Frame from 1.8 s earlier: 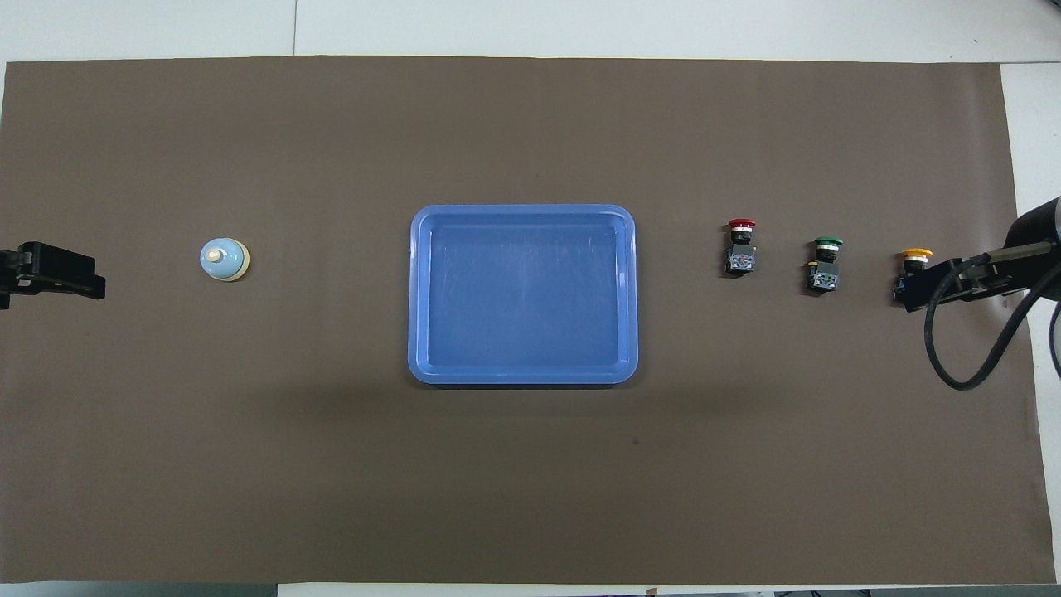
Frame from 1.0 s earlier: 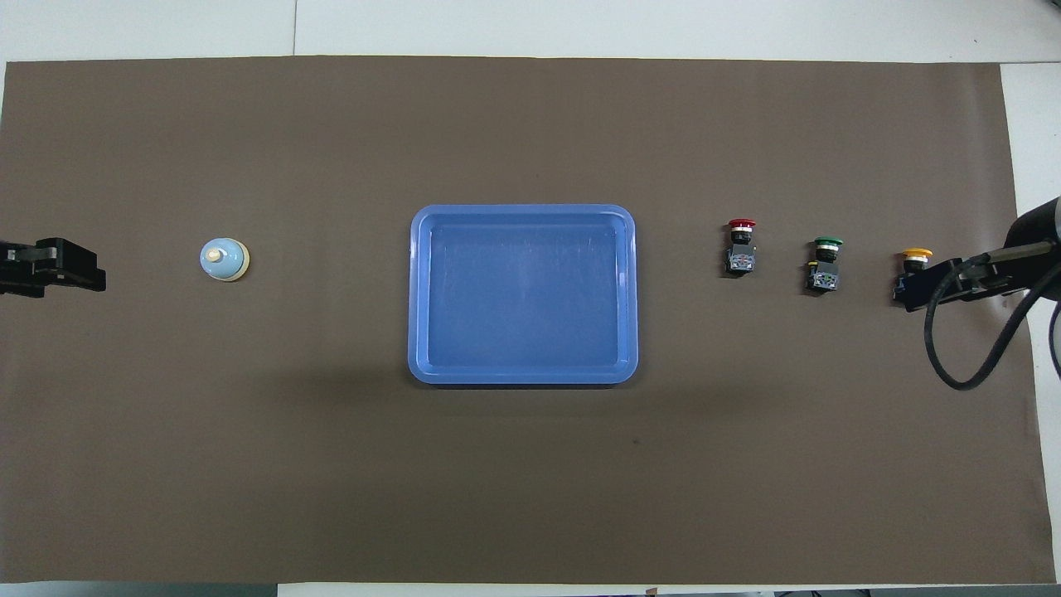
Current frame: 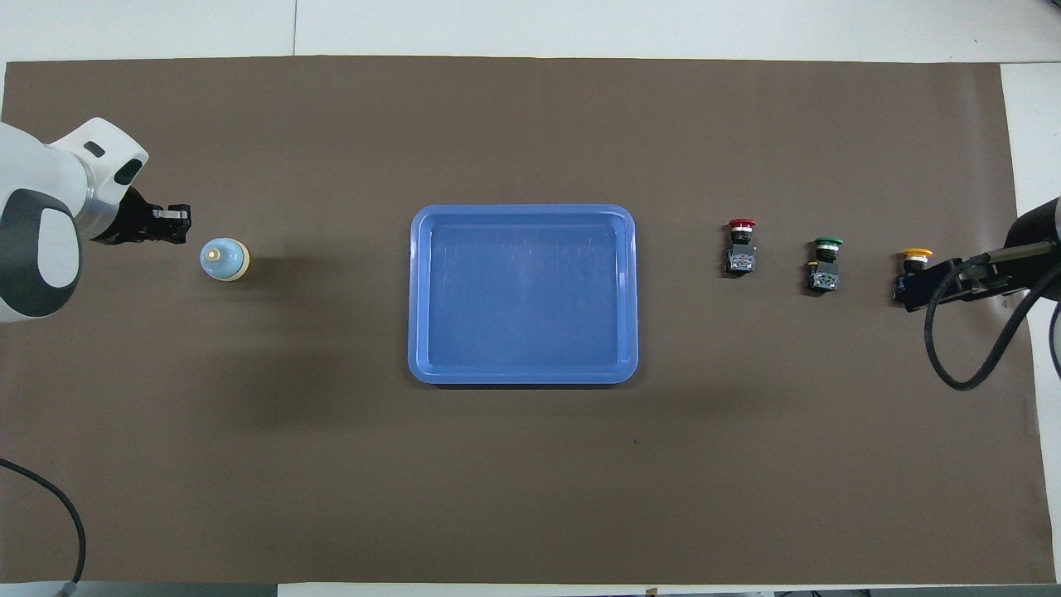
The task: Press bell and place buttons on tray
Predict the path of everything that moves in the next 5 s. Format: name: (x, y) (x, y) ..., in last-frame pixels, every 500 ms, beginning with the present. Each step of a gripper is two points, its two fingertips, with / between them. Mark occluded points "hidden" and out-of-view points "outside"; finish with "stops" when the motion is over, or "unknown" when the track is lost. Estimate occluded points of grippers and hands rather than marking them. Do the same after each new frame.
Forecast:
robot's left gripper: (172, 232)/(171, 232) (186, 246)/(185, 246) (199, 250)/(199, 250) (205, 254)/(205, 254) (184, 256)/(183, 256) (116, 265)/(72, 273) (107, 275)/(18, 291) (108, 281)/(18, 297) (110, 288)/(20, 303) stops
robot's right gripper: (999, 284)/(911, 299) (999, 284)/(911, 299) (999, 284)/(911, 299) (999, 284)/(911, 299) (999, 284)/(911, 299) (999, 284)/(911, 299) (999, 284)/(911, 299) (1000, 284)/(911, 299) (998, 285)/(909, 300) (915, 286)/(833, 291) (809, 275)/(744, 272)

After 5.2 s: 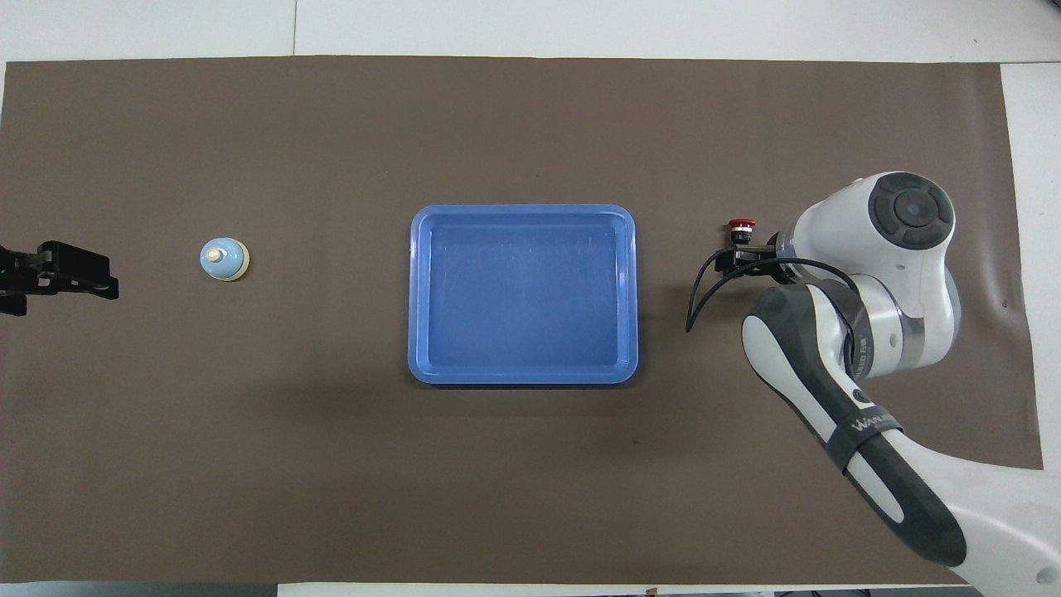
red push button: (741, 247) (741, 247) (740, 246) (735, 240) hidden hidden hidden (587, 292) stops
robot's right gripper: (787, 272)/(726, 267) (769, 256)/(712, 250) (753, 255)/(721, 252) (746, 251)/(722, 249) (657, 249)/(629, 246) (590, 287)/(564, 283) (597, 301)/(573, 297) (632, 299)/(573, 286) (766, 255)/(703, 240) (874, 254)/(812, 243) (856, 279)/(800, 267)

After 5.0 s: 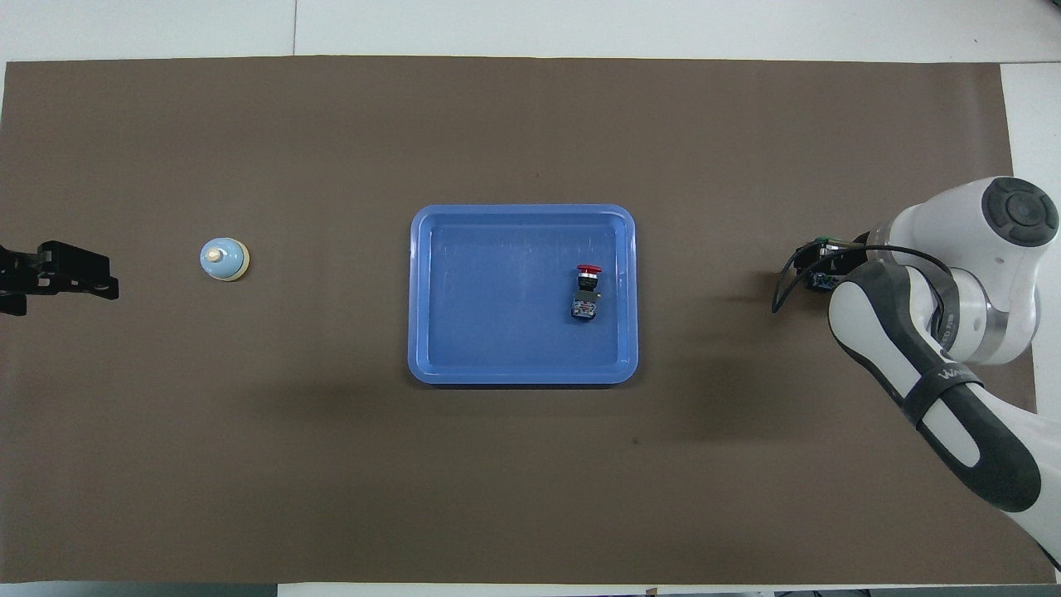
green push button: (824, 265) (823, 265) (813, 259) (756, 232) hidden hidden hidden hidden (530, 300) stops
robot's right gripper: (857, 279)/(800, 267) (840, 284)/(802, 276) (821, 277)/(796, 273) (727, 252)/(699, 248) (583, 301)/(555, 298) (543, 307)/(517, 305) (545, 315)/(518, 313) (567, 314)/(509, 306) (692, 264)/(627, 246) (876, 241)/(807, 232) (957, 263)/(892, 253)

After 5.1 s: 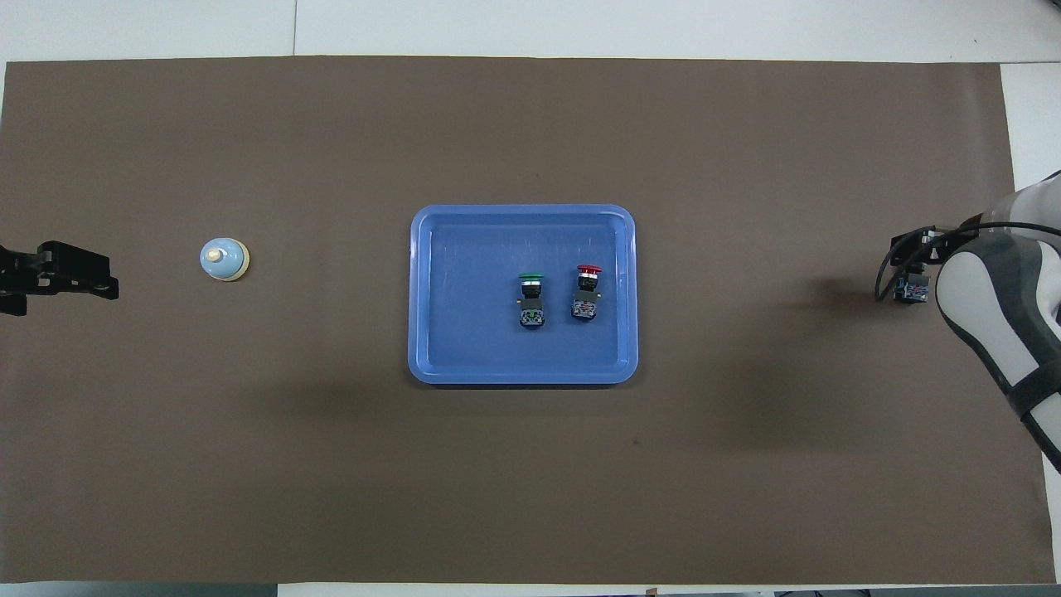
yellow push button: (913, 277) (913, 277) (913, 277) (898, 265) (862, 236) (725, 227) (693, 235) hidden hidden hidden (479, 290)
robot's right gripper: (959, 268)/(895, 258) (965, 293)/(904, 283) (946, 299)/(891, 291) (922, 299)/(897, 296) (884, 265)/(857, 265) (706, 268)/(677, 266) (554, 329)/(526, 326) (490, 316)/(465, 312) (489, 314)/(465, 310) (513, 317)/(455, 308) (617, 243)/(555, 226)

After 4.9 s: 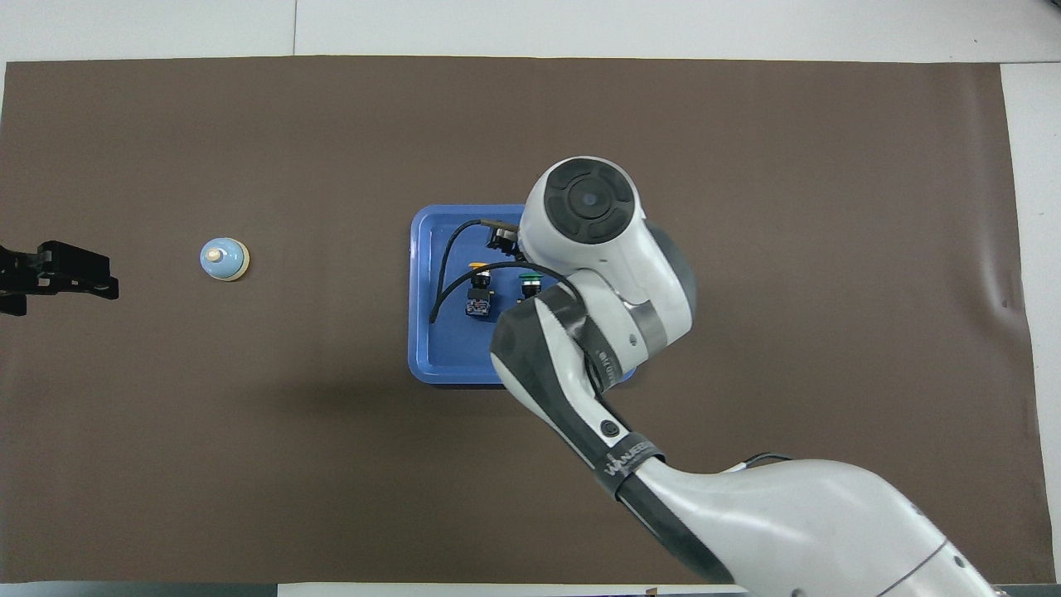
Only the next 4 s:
robot's left gripper: (102, 288)/(12, 305) (102, 288)/(13, 305) (109, 287)/(19, 302) (134, 256)/(104, 261) (188, 248)/(188, 248) (206, 264)/(205, 264) (210, 259)/(210, 259) (210, 260)/(210, 260) (183, 264)/(161, 268)
robot's right gripper: (573, 265)/(512, 248) (733, 217)/(664, 211) (868, 217)/(794, 222) (996, 265)/(906, 273) (1008, 284)/(918, 290) stops

